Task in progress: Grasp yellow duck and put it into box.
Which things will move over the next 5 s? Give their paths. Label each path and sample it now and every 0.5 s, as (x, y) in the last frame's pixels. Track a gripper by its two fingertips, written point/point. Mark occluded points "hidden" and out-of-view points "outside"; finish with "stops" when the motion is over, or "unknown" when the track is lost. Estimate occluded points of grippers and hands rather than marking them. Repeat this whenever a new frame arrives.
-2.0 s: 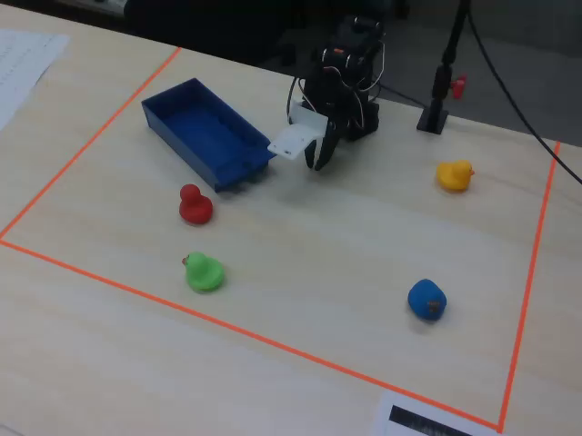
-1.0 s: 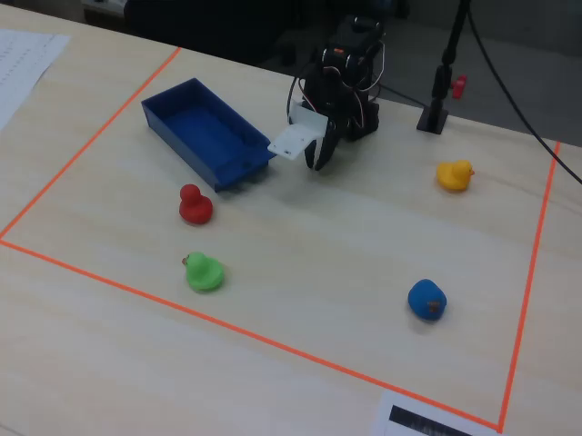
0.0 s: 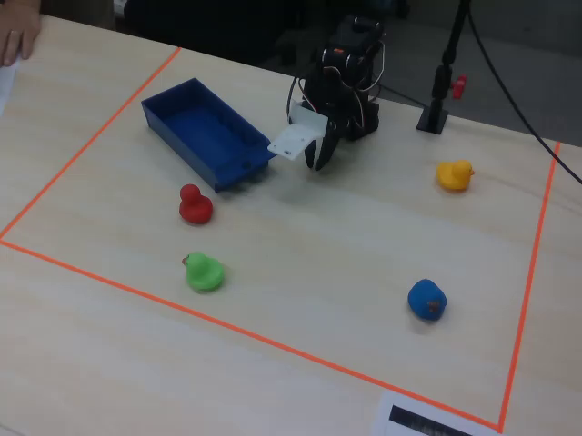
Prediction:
gripper: (312, 170)/(313, 171) (313, 170)/(313, 170) (320, 141)/(342, 145) (347, 109)/(397, 107) (394, 127)/(442, 121) (424, 144)/(477, 146) (426, 153)/(476, 161) (425, 152)/(474, 162) (426, 156)/(474, 167) (437, 160)/(485, 172) (438, 170)/(487, 181)

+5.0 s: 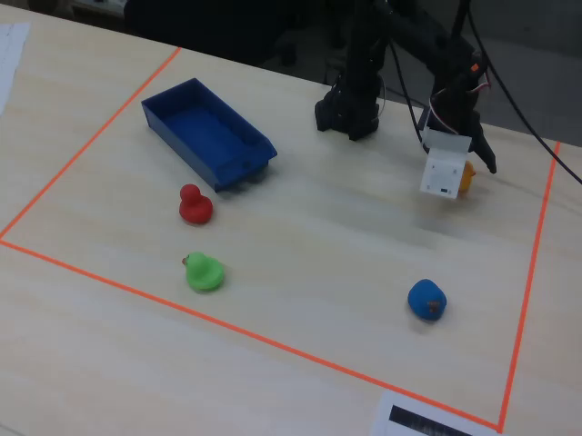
yellow rubber duck: (457, 176) hidden (355, 149) (195, 130) (179, 92) (196, 107) (202, 126) stops
gripper: (438, 170)/(487, 181) (430, 183)/(440, 185) (350, 153)/(357, 155) (163, 119)/(167, 123) (174, 88)/(177, 91) (191, 101)/(193, 105) (194, 100)/(207, 125) (228, 101)/(228, 101) (316, 142)/(316, 142) (314, 156)/(314, 156) (310, 166)/(310, 166)

